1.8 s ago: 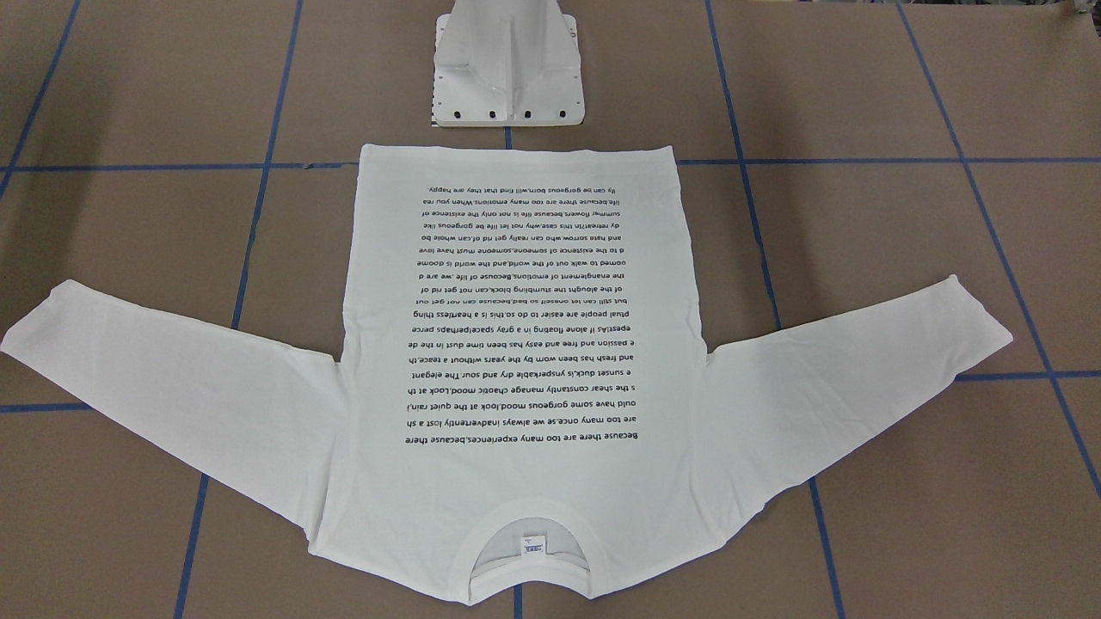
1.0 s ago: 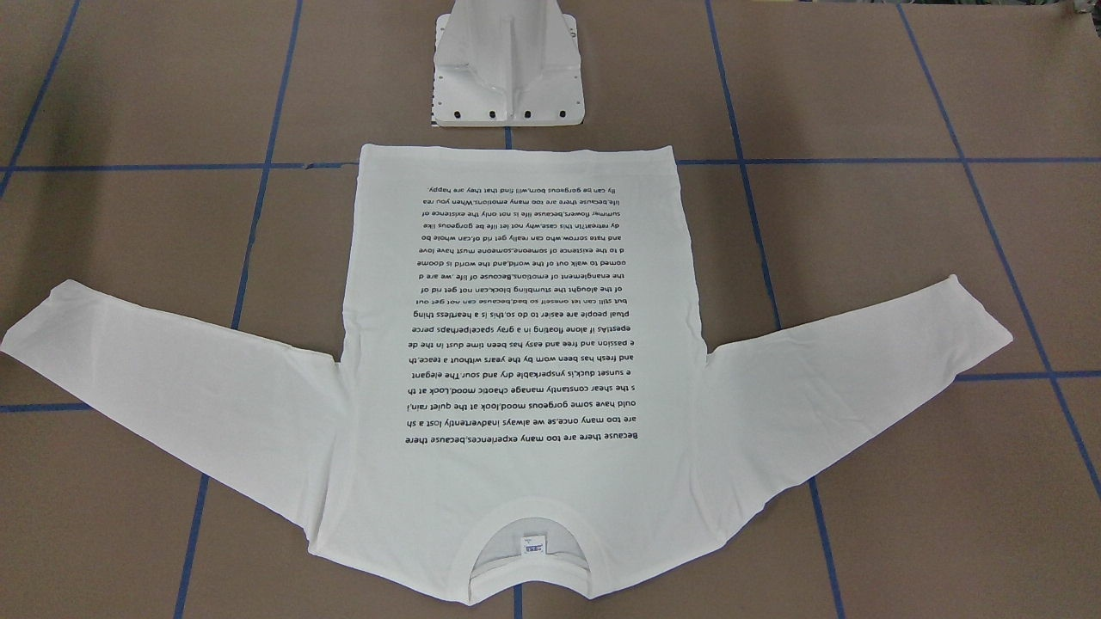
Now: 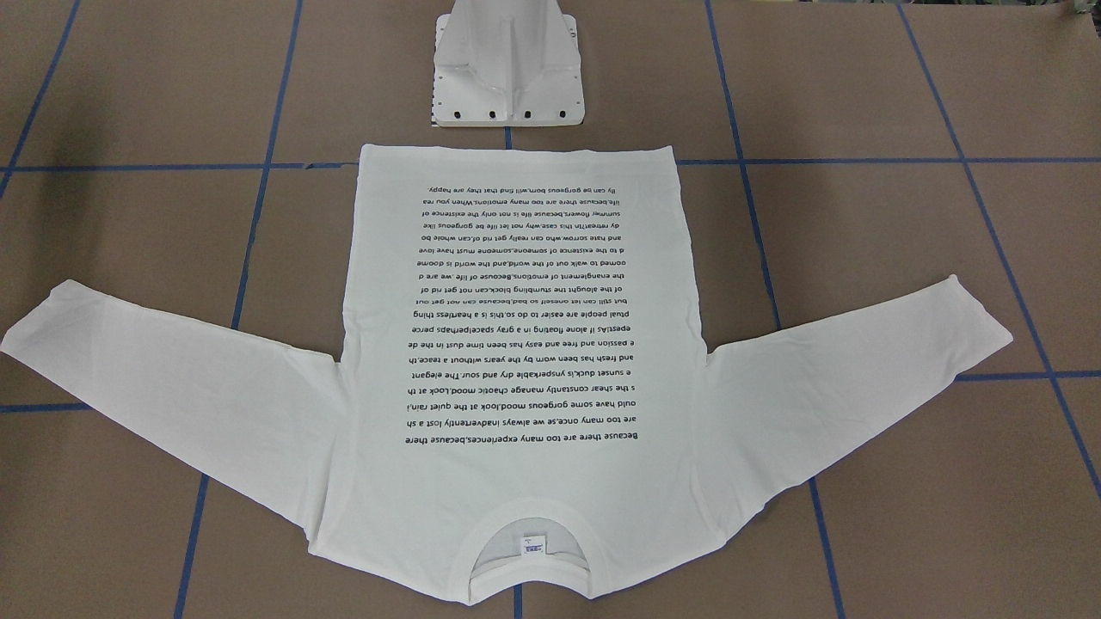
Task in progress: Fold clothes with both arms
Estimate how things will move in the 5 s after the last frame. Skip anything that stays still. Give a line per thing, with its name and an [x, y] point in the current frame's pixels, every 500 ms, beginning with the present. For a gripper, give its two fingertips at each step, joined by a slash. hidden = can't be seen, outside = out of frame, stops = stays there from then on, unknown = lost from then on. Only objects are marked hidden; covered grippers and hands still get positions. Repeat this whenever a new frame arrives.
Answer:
white long-sleeve printed shirt: [513, 377] [513, 377] [513, 377] [513, 377] [513, 377] [513, 377] [512, 376] [511, 375] [530, 377] [550, 380] [567, 382]
robot's right gripper: outside [18, 309]/outside [30, 332]/outside [32, 334]/outside [36, 334]/outside [37, 334]/[2, 337] [26, 337]/[23, 337] [18, 329]/[18, 329] [25, 303]/[25, 303] [175, 329]/[174, 329] [424, 354]/[423, 354]

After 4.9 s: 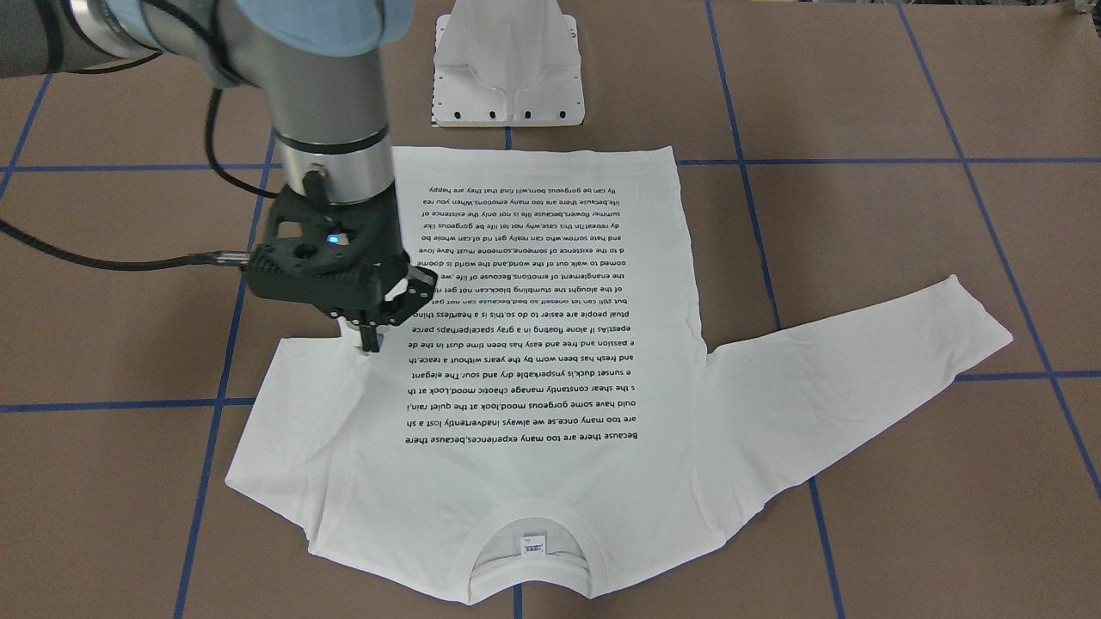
robot's left gripper: outside outside outside outside outside outside outside/[1058, 222] [1053, 273]/[991, 237] [1023, 291]/[968, 257] [995, 297]/[943, 264] [972, 296]/[933, 269]
robot's right gripper: [376, 348]/[376, 348] [613, 384]/[612, 384] [691, 338]/[690, 338] [716, 327]/[686, 326] [742, 323]/[665, 319] [633, 372]/[552, 365] [354, 357]/[261, 369] [104, 298]/[13, 325] [28, 268]/outside stops

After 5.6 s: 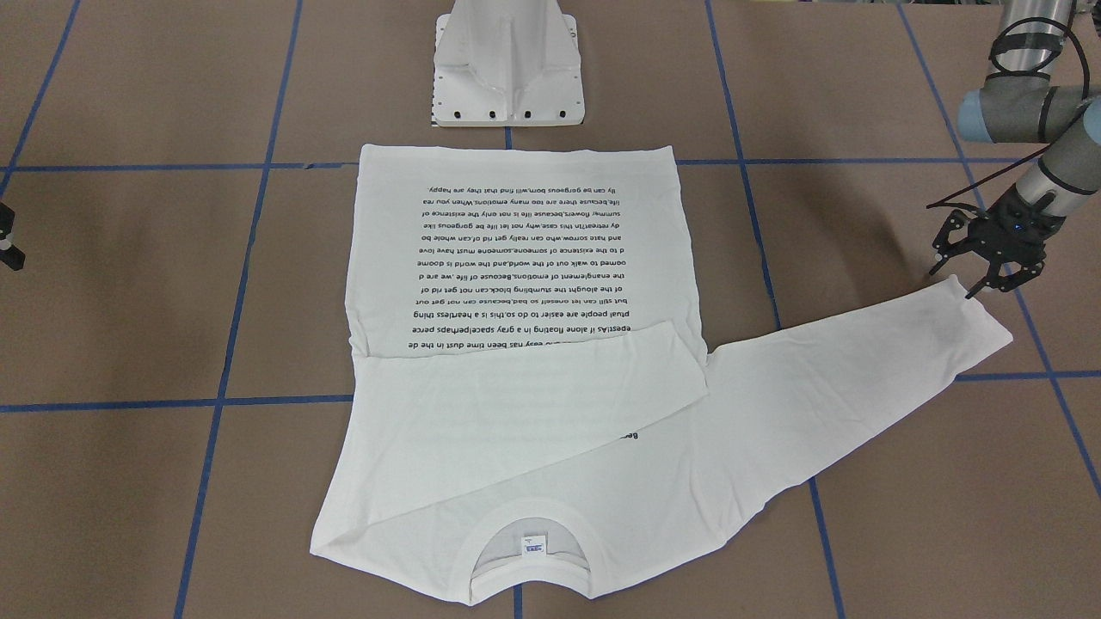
white long-sleeve printed shirt: [581, 380] [581, 381] [580, 382] [575, 383] [560, 383] [544, 382] [533, 381] stops
robot's left gripper: [966, 296]/[932, 273] [959, 294]/[940, 282] [961, 303]/[961, 303] [939, 332]/[938, 331] [855, 361]/[854, 361] [652, 370]/[651, 369] [490, 356]/[489, 356] [437, 337]/[432, 335] [450, 328]/[400, 301] [569, 329]/[511, 293] [702, 325]/[644, 281]
robot's right gripper: [20, 266]/outside [20, 264]/outside [21, 262]/outside [21, 262]/outside [21, 262]/outside [21, 263]/outside [20, 263]/outside [19, 265]/outside [32, 271]/outside [233, 298]/[154, 313] [436, 315]/[364, 319]

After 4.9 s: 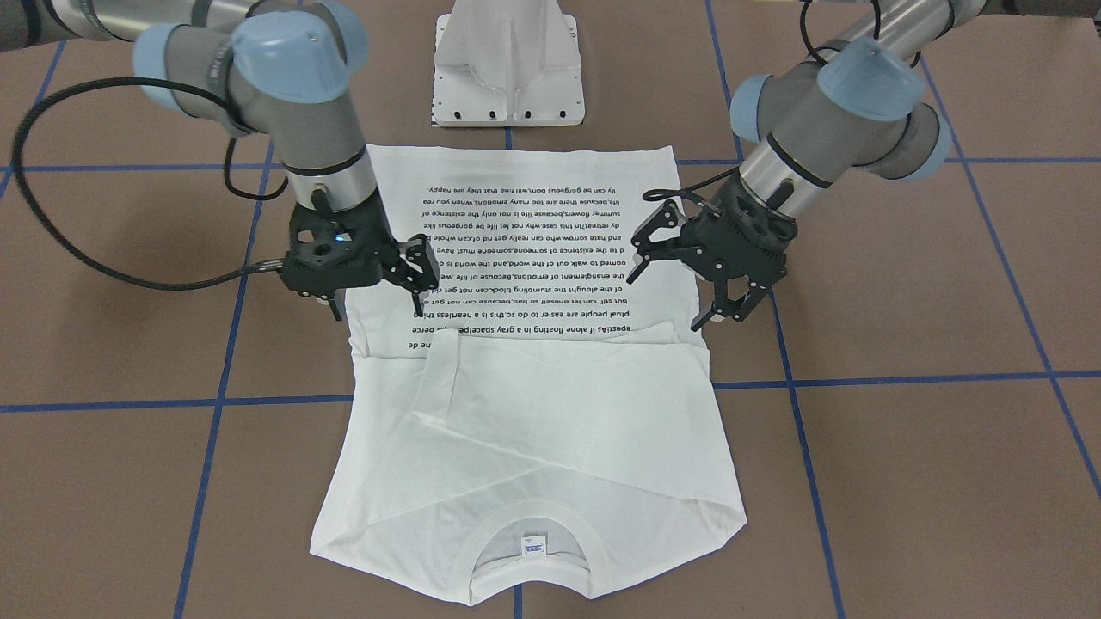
white long-sleeve printed shirt: [530, 380] [530, 380] [530, 380] [528, 380] [519, 380] [509, 380] stops
robot's left gripper: [686, 326]/[628, 283] [722, 323]/[665, 278] [723, 322]/[665, 277] [722, 322]/[665, 277] [721, 322]/[664, 277] [719, 321]/[662, 277] [716, 318]/[659, 274] [701, 265]/[645, 228] [703, 192]/[651, 165] [680, 153]/[632, 140] [676, 149]/[630, 142]
robot's right gripper: [412, 312]/[339, 317] [494, 330]/[427, 329] [481, 350]/[418, 347] [462, 349]/[401, 347] [432, 350]/[371, 348] [383, 340]/[317, 340] [364, 322]/[295, 325] [361, 254]/[289, 258] [360, 203]/[299, 209] [355, 168]/[298, 171] [358, 164]/[302, 167]

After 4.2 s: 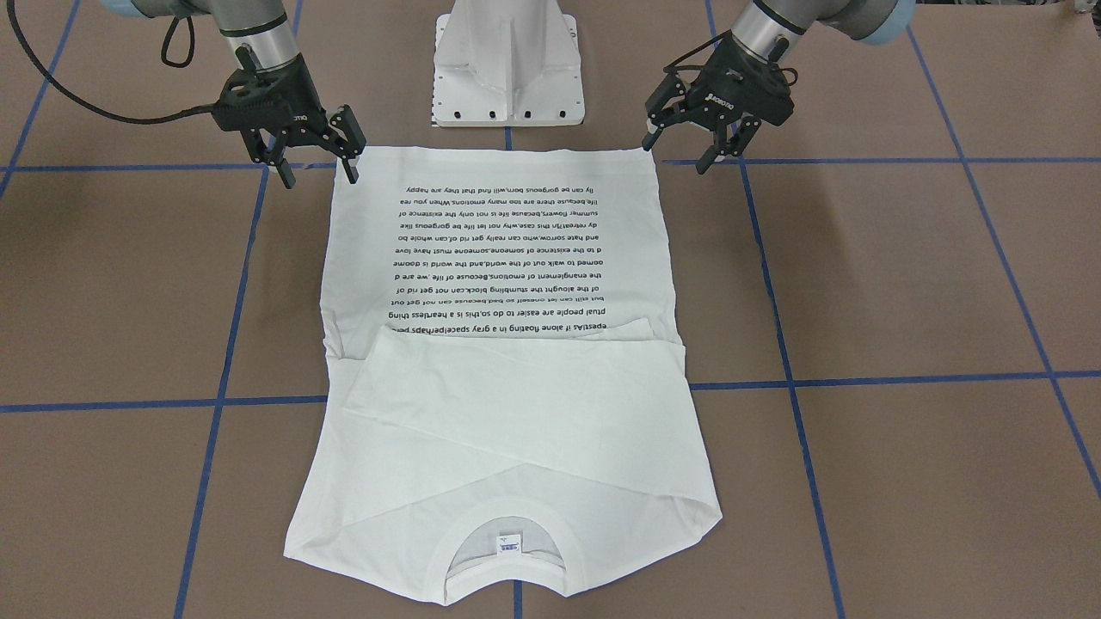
robot's left gripper: [695, 172]/[645, 150] [677, 146]/[630, 138] [671, 151]/[629, 146] [660, 154]/[625, 150] [659, 156]/[625, 153] [650, 157]/[624, 154] [640, 158]/[632, 157] [632, 151]/[631, 151] [621, 137]/[620, 137] [614, 133]/[612, 133] [612, 132]/[611, 132]
robot's right gripper: [354, 183]/[296, 187] [357, 164]/[301, 168] [358, 165]/[301, 168] [358, 165]/[302, 168] [358, 166]/[302, 169] [358, 166]/[302, 169] [358, 166]/[302, 170] [360, 165]/[305, 168] [375, 151]/[325, 153] [367, 158]/[335, 159] [366, 157]/[334, 159]

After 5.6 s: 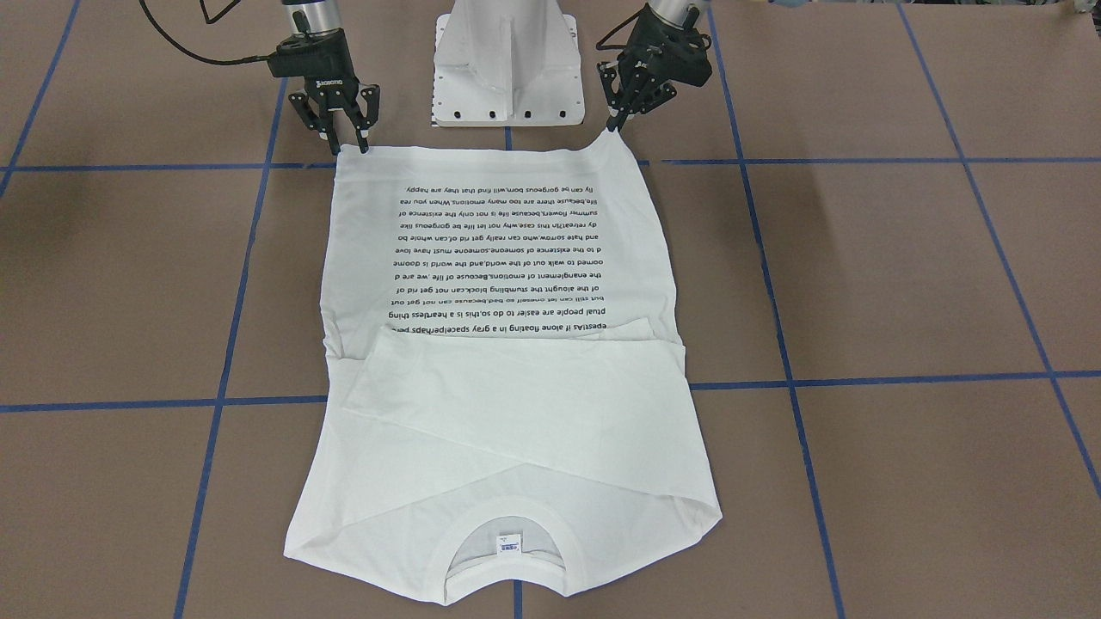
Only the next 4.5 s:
white long-sleeve printed shirt: [504, 378] [504, 378] [504, 378] [501, 356] [497, 327] [496, 308] [498, 299] [500, 303] [503, 343] [506, 382]
robot's left gripper: [612, 132]/[611, 132] [612, 131]/[610, 131] [611, 130]/[610, 130] [610, 128]/[609, 128] [612, 98]/[611, 97] [638, 19]/[637, 19] [642, 61]/[640, 61] [675, 165]/[674, 164] [707, 274]/[704, 274] [693, 372]/[692, 372]
robot's right gripper: [366, 153]/[339, 154] [362, 152]/[335, 154] [357, 154]/[335, 155] [347, 155]/[346, 155] [342, 112]/[341, 112] [312, 41]/[310, 41] [308, 64]/[307, 64] [270, 154]/[268, 154] [264, 263]/[262, 263] [287, 352]/[286, 351]

